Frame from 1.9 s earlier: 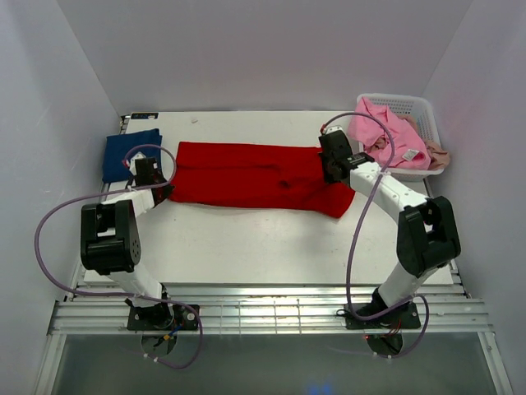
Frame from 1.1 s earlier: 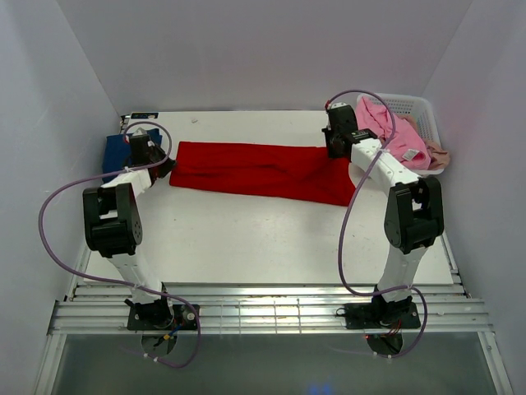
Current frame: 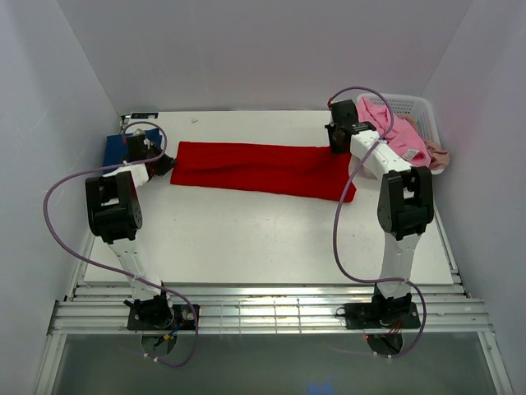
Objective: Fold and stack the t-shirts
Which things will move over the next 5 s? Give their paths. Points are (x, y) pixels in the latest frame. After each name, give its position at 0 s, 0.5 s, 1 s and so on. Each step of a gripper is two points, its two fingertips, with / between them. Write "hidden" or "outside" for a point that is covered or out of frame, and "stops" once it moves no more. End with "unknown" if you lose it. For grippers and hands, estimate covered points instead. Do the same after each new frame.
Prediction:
robot's left gripper: (176, 162)/(176, 162) (167, 157)/(180, 142) (212, 130)/(212, 130) (255, 183)/(255, 183) (255, 184)/(255, 184) (250, 210)/(250, 210) (247, 203)/(247, 203) (261, 182)/(261, 182) (264, 191)/(264, 191) stops
robot's right gripper: (340, 149)/(341, 149) (337, 144)/(348, 142) (324, 140)/(332, 139) (307, 176)/(310, 176) (301, 175)/(304, 175) (299, 157)/(301, 157) (302, 159)/(305, 159) (301, 158)/(302, 157) (299, 170)/(301, 170) (297, 163)/(298, 163) (292, 155)/(293, 155)

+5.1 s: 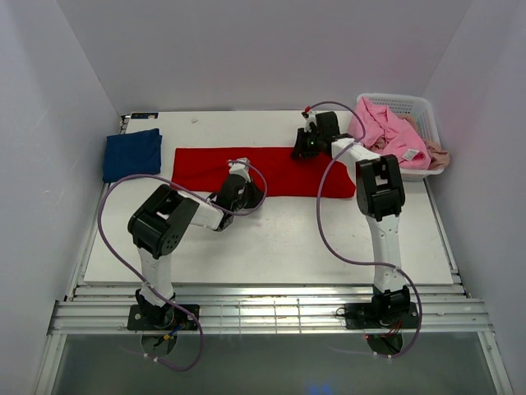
red t-shirt: (264, 171) (270, 185) (266, 187) (265, 188) stops
robot's left gripper: (264, 195)/(264, 195) (279, 210)/(279, 210) (258, 189)/(260, 189) (230, 200)/(230, 200) (219, 203)/(219, 203) (213, 200)/(213, 200) (203, 194)/(203, 194) (197, 177)/(197, 177) (197, 181)/(197, 181) (199, 196)/(199, 196) (195, 196)/(195, 196)
robot's right gripper: (292, 154)/(295, 154) (304, 143)/(308, 142) (294, 193)/(297, 192) (290, 200)/(292, 200) (289, 200)/(292, 199) (289, 200)/(291, 200) (289, 200)/(291, 200) (289, 201)/(291, 200) (288, 203)/(290, 202) stops

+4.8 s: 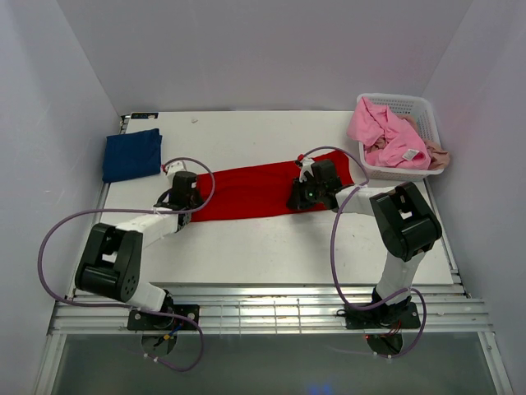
robot's left gripper: (197, 199)/(197, 199) (196, 206)/(196, 206) (193, 204)/(193, 204) (182, 204)/(182, 204) (182, 187)/(182, 187) (179, 184)/(179, 184) (179, 206)/(179, 206) (180, 211)/(180, 211) (180, 199)/(180, 199) (181, 192)/(181, 192) (180, 192)/(180, 192)

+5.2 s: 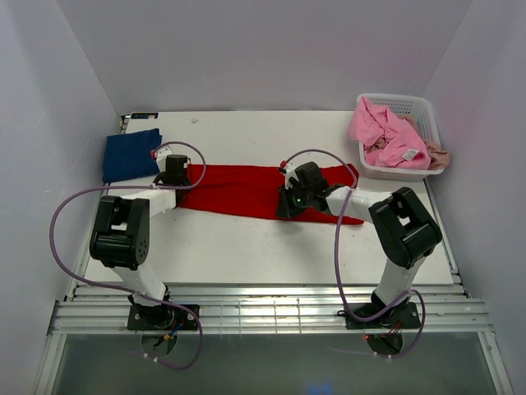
red t-shirt: (270, 192) (269, 192) (268, 192) (268, 192) (269, 193) (268, 196) (262, 197) (260, 191) (259, 189) (260, 188) (265, 191)
robot's left gripper: (181, 186)/(181, 186) (182, 176)/(182, 176) (180, 172)/(180, 172) (186, 148)/(186, 148) (197, 179)/(197, 179) (194, 199)/(194, 199) (198, 227)/(198, 227) (192, 240)/(192, 240) (194, 243)/(194, 243) (199, 246)/(199, 246) (215, 253)/(215, 253)
robot's right gripper: (278, 214)/(279, 213) (276, 220)/(278, 220) (276, 221)/(278, 220) (299, 199)/(299, 199) (328, 195)/(329, 195) (325, 195)/(326, 194) (316, 173)/(317, 173) (312, 160)/(313, 159) (304, 153)/(305, 153) (302, 151)/(304, 151) (305, 149)/(314, 147)

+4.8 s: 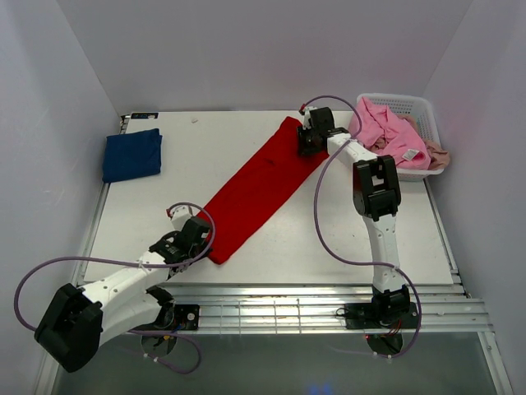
red t-shirt: (261, 188) (271, 194) (279, 199) (280, 200) (280, 200) (278, 194) (271, 187) (261, 185) stops
robot's left gripper: (205, 247)/(205, 247) (232, 260)/(232, 260) (259, 273)/(259, 273) (266, 270)/(266, 270) (283, 189)/(283, 189) (297, 173)/(297, 173) (280, 156)/(280, 156) (278, 160)/(279, 160) (255, 147)/(265, 148) (214, 243)/(229, 240) (217, 252)/(231, 249)
robot's right gripper: (300, 151)/(308, 149) (312, 139)/(321, 136) (321, 157)/(331, 154) (327, 165)/(338, 163) (335, 172)/(346, 170) (333, 196)/(344, 194) (333, 196)/(343, 194) (323, 203)/(334, 200) (305, 235)/(318, 230) (286, 252)/(298, 246) (282, 252)/(295, 247)

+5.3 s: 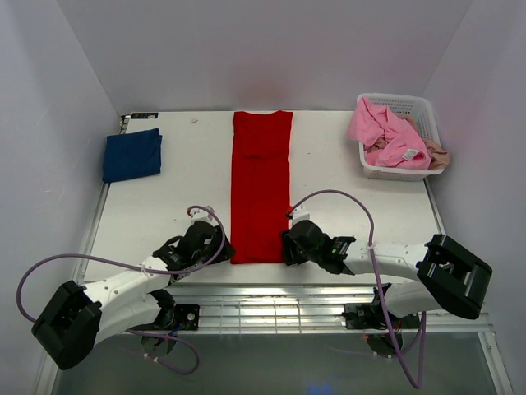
red t-shirt: (261, 188) (261, 188) (261, 193) (261, 198) (261, 194) (261, 184) (261, 178) (261, 172) stops
robot's left gripper: (220, 253)/(234, 250) (230, 259)/(236, 258) (234, 262)/(234, 262) (236, 275)/(236, 275) (242, 249)/(242, 249) (236, 217)/(236, 217) (241, 198)/(241, 198) (241, 173)/(241, 173) (233, 167)/(249, 166) (245, 142)/(247, 141) (270, 194)/(270, 194)
robot's right gripper: (283, 253)/(294, 248) (285, 254)/(293, 251) (285, 256)/(286, 255) (284, 274)/(285, 273) (282, 249)/(282, 249) (289, 219)/(290, 219) (280, 192)/(281, 192) (283, 168)/(284, 168) (285, 161)/(293, 158) (288, 140)/(290, 139) (271, 172)/(271, 172)

